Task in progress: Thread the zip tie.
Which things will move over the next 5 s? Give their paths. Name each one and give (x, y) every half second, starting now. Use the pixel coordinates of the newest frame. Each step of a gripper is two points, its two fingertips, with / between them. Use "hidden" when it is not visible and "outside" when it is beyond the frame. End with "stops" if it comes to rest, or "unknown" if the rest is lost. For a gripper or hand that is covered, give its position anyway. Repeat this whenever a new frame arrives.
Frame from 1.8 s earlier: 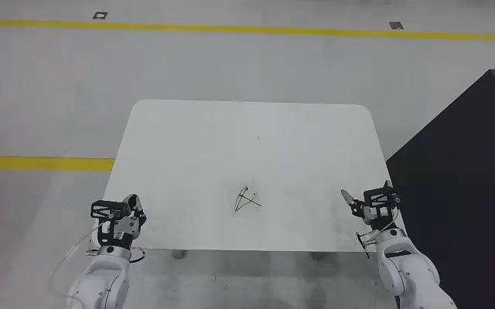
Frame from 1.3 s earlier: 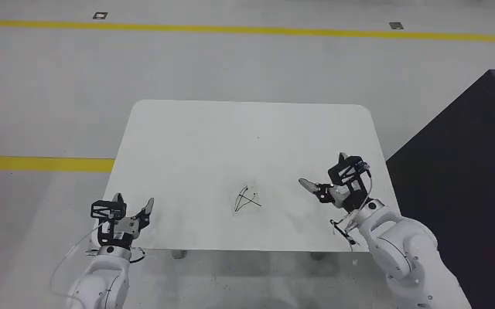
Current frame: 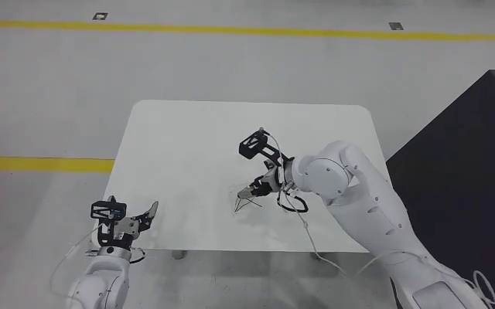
robot's right gripper: (238, 196)/(270, 168) (235, 211)/(264, 176) (234, 212)/(263, 179) (250, 208)/(268, 182) (246, 199)/(251, 183) (239, 204)/(243, 189) (237, 209)/(243, 194) (238, 209)/(243, 194) (238, 204)/(238, 204) stops

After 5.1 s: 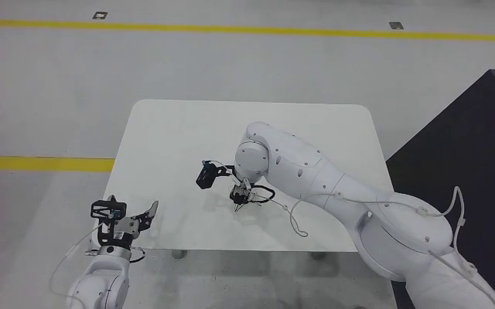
black zip tie: (251, 200) (251, 200) (251, 200) (251, 200) (250, 200) (245, 198) hidden hidden hidden (227, 219) (229, 214)
robot's right gripper: (238, 204)/(238, 204) (243, 201)/(243, 200) (243, 207)/(246, 192) (244, 206)/(246, 194) (244, 206)/(245, 197) (241, 200)/(241, 199) (245, 206)/(245, 205) (226, 207)/(226, 206) (236, 223)/(236, 222) (213, 221)/(213, 220) (216, 217)/(215, 216)

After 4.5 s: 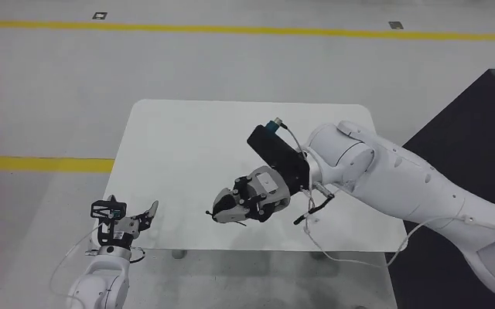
black zip tie: (227, 219) (229, 214) (234, 198) (234, 224) (230, 225) (243, 211) (260, 194) (278, 176) (281, 174) (292, 151) (295, 148)
robot's left gripper: (111, 197)/(161, 202) (111, 197)/(161, 202) (111, 197)/(161, 202) (111, 197)/(161, 202) (111, 197)/(161, 202) (111, 197)/(161, 202) (111, 197)/(161, 202) (111, 197)/(161, 202) (111, 197)/(161, 202) (111, 197)/(161, 202) (138, 203)/(185, 218)
robot's right gripper: (213, 221)/(213, 220) (216, 217)/(215, 216) (227, 187)/(227, 187) (222, 218)/(222, 218) (217, 221)/(216, 220) (216, 231)/(215, 230) (227, 211)/(227, 210) (268, 170)/(267, 169) (271, 167)/(271, 166) (284, 140)/(283, 140) (286, 137)/(286, 136)

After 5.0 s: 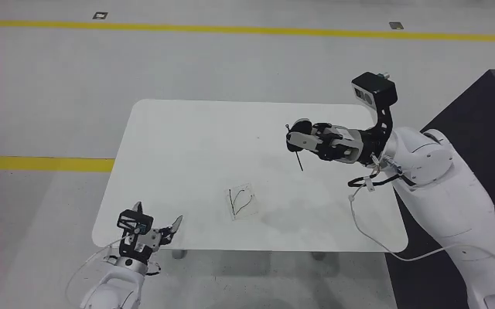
robot's left gripper: (138, 203)/(185, 218) (167, 204)/(213, 225) (222, 193)/(268, 219) (232, 198)/(277, 226) (249, 185)/(296, 204) (240, 178)/(288, 185) (238, 176)/(287, 178) (235, 176)/(268, 177) (226, 190)/(249, 189) (232, 192)/(254, 192) (229, 193)/(251, 192)

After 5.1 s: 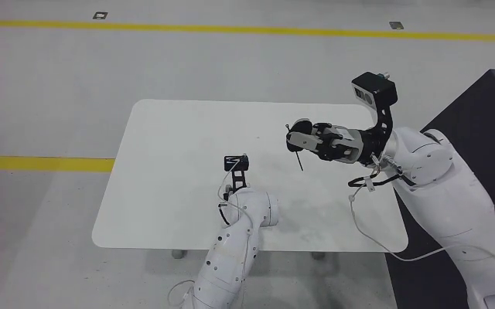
robot's left gripper: (227, 192)/(248, 191) (223, 192)/(245, 191) (221, 195)/(241, 194) (229, 196)/(234, 195) (230, 193)/(230, 193) (227, 193)/(241, 193) (227, 194)/(239, 194) (233, 192)/(234, 192) (233, 190)/(234, 190) (225, 192)/(241, 192) (227, 194)/(244, 193)

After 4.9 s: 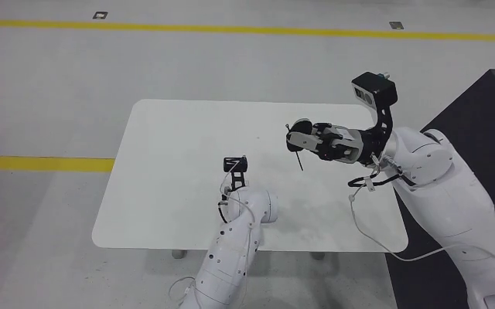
black zip tie: (295, 148) (295, 148) (295, 148) (295, 148) (295, 148) (298, 145) (306, 138) (314, 130) (305, 150) (284, 187) (275, 202)
black zip tie: hidden hidden hidden hidden hidden hidden hidden (234, 176) (238, 174) (247, 171) (250, 170)
robot's left gripper: (226, 194)/(243, 194) (226, 192)/(243, 190) (229, 190)/(240, 190) (235, 189)/(235, 189) (237, 186)/(238, 186) (218, 175)/(218, 174) (212, 172)/(213, 172) (226, 170)/(227, 170) (235, 165)/(235, 165) (257, 152)/(257, 152) (250, 153)/(250, 153)
robot's right gripper: (286, 137)/(286, 136) (286, 137)/(286, 136) (286, 137)/(286, 136) (286, 137)/(286, 136) (286, 137)/(286, 136) (286, 136)/(286, 135) (319, 121)/(318, 121) (317, 121)/(317, 121) (306, 129)/(306, 129) (270, 194)/(270, 195) (270, 202)/(270, 202)

